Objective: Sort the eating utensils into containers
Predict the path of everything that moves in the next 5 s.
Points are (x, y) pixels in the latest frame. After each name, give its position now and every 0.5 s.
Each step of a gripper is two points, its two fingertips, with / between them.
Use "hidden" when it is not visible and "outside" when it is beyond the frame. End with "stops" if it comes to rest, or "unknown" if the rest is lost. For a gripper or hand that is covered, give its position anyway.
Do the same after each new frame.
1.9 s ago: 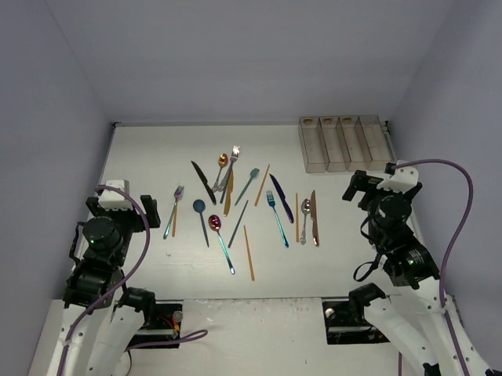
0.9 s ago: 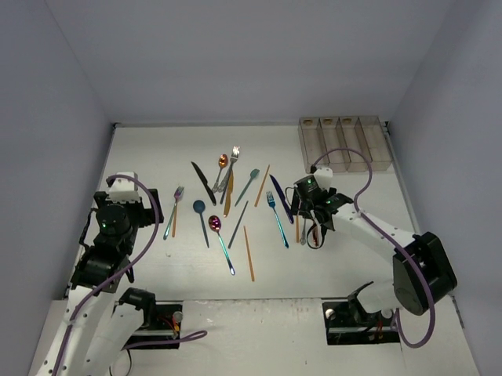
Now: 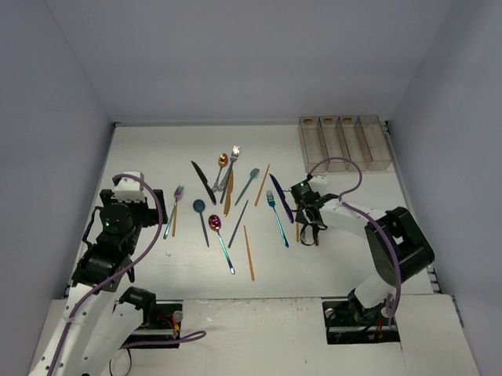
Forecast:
robot's left gripper: (128, 199)/(162, 199) (130, 199)/(164, 199) (132, 198)/(166, 200) (132, 200)/(166, 201) (133, 201)/(166, 204) (133, 202)/(166, 205) (136, 202)/(168, 206) (127, 203)/(160, 203) (109, 206)/(145, 201) stops
robot's right gripper: (303, 218)/(309, 219) (305, 207)/(307, 208) (359, 135)/(362, 135) (366, 135)/(368, 134) (375, 129)/(377, 128) (374, 139)/(378, 138) (362, 135)/(380, 131) (264, 149)/(285, 143) (218, 227)/(235, 218) (216, 232)/(228, 226) (216, 237)/(225, 232)

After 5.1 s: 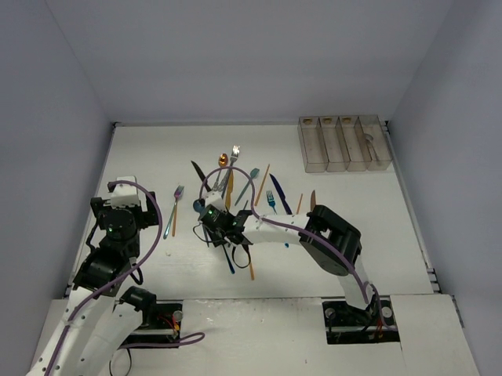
iridescent spoon: (221, 240) (221, 240) (223, 236) hidden hidden hidden hidden hidden (368, 144) stops
robot's left gripper: (111, 206)/(147, 202) (112, 206)/(147, 202) (111, 206)/(146, 202) (113, 206)/(149, 202) (125, 204)/(159, 204) (127, 204)/(161, 205) (135, 204)/(168, 204) (168, 201)/(197, 196) (181, 218)/(202, 214) (195, 221)/(204, 219) (201, 213)/(204, 213)
robot's right gripper: (216, 238)/(225, 233) (215, 237)/(218, 236) (226, 204)/(228, 203) (334, 119)/(336, 118) (376, 116)/(379, 115) (372, 122)/(374, 121) (366, 126)/(376, 124) (333, 108)/(355, 107) (334, 155)/(361, 162) (322, 178)/(347, 184) (295, 192)/(320, 190)

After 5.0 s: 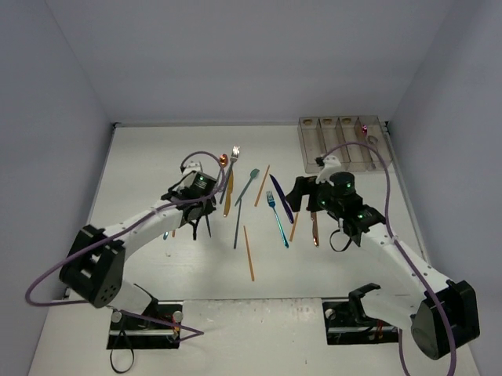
dark blue plastic spoon: (206, 209) (223, 176) (236, 176) (246, 170) (267, 154) hidden hidden hidden (366, 142) hidden (366, 142)
robot's left gripper: (203, 207)/(206, 206) (222, 177)/(225, 176) (236, 177)/(238, 176) (236, 177)/(239, 175) (196, 183)/(223, 178) (152, 183)/(181, 180) (164, 192)/(192, 194) (167, 194)/(195, 197) (179, 185)/(205, 188) (199, 168)/(217, 173) (206, 171)/(219, 174)
robot's right gripper: (286, 196)/(310, 192) (236, 208)/(256, 194) (230, 201)/(247, 190) (238, 192)/(241, 191) (273, 170)/(276, 170) (345, 124)/(348, 124) (378, 131)/(381, 131) (372, 149)/(378, 149) (365, 117)/(384, 116) (345, 133)/(364, 138) (328, 168)/(349, 171)

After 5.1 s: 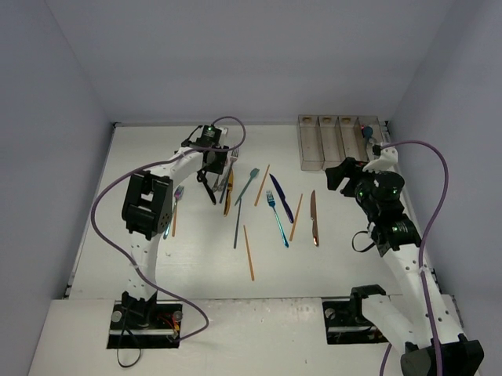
gold and silver spoon: (220, 169) (220, 169) (218, 166) (227, 160) (248, 151) (254, 149) (256, 149) (288, 137) (366, 113) (379, 125) (367, 138)
robot's left gripper: (207, 169)/(219, 173) (212, 171)/(222, 173) (219, 168)/(221, 168) (226, 142)/(228, 141) (251, 149)/(253, 148) (258, 144)/(260, 143) (256, 151)/(258, 150) (228, 158)/(250, 155) (172, 172)/(197, 171) (168, 181)/(193, 183) (170, 183)/(194, 186)
robot's right gripper: (328, 169)/(349, 172) (325, 176)/(347, 179) (322, 177)/(345, 179) (284, 182)/(307, 179) (251, 176)/(275, 171) (249, 173)/(267, 170) (256, 172)/(259, 172) (274, 163)/(277, 163) (369, 128)/(371, 128) (374, 143)/(376, 143) (366, 151)/(377, 150)

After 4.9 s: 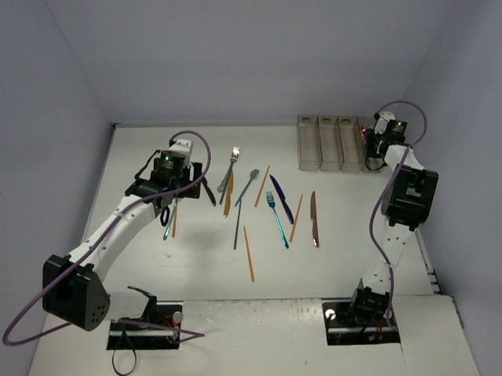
metallic blue fork: (277, 216) (277, 216) (277, 216) (277, 216) (277, 216) (290, 198) (339, 136) (355, 136) (351, 141) (347, 146) (347, 146)
robot's right gripper: (367, 152)/(375, 151) (353, 126)/(373, 124) (278, 186)/(297, 180) (269, 211)/(285, 208) (272, 213)/(278, 212) (275, 206)/(277, 205) (338, 119)/(341, 119) (355, 126)/(357, 125) (350, 133)/(352, 133) (344, 138)/(355, 138) (299, 123)/(320, 124)

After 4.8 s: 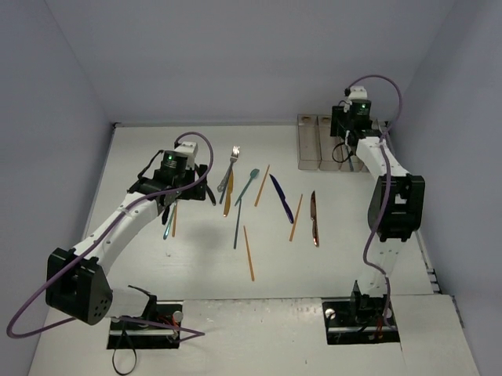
teal plastic fork: (249, 184) (249, 184) (249, 184) (248, 184) (252, 179) (281, 152) (316, 128) (337, 131) (344, 138) (348, 143) (350, 146)
robot's left gripper: (179, 188)/(203, 191) (174, 184)/(198, 185) (167, 180)/(193, 181) (167, 180)/(193, 181) (167, 180)/(193, 181) (167, 180)/(193, 181) (168, 182)/(194, 183) (172, 186)/(197, 187) stops
robot's right gripper: (335, 128)/(353, 128) (257, 152)/(279, 153) (246, 175)/(264, 177) (246, 177)/(257, 177) (247, 179)/(250, 179) (241, 168)/(243, 168) (306, 119)/(309, 119) (332, 126)/(335, 126) (338, 133)/(340, 133) (346, 131)/(349, 131) (343, 134)/(354, 132)

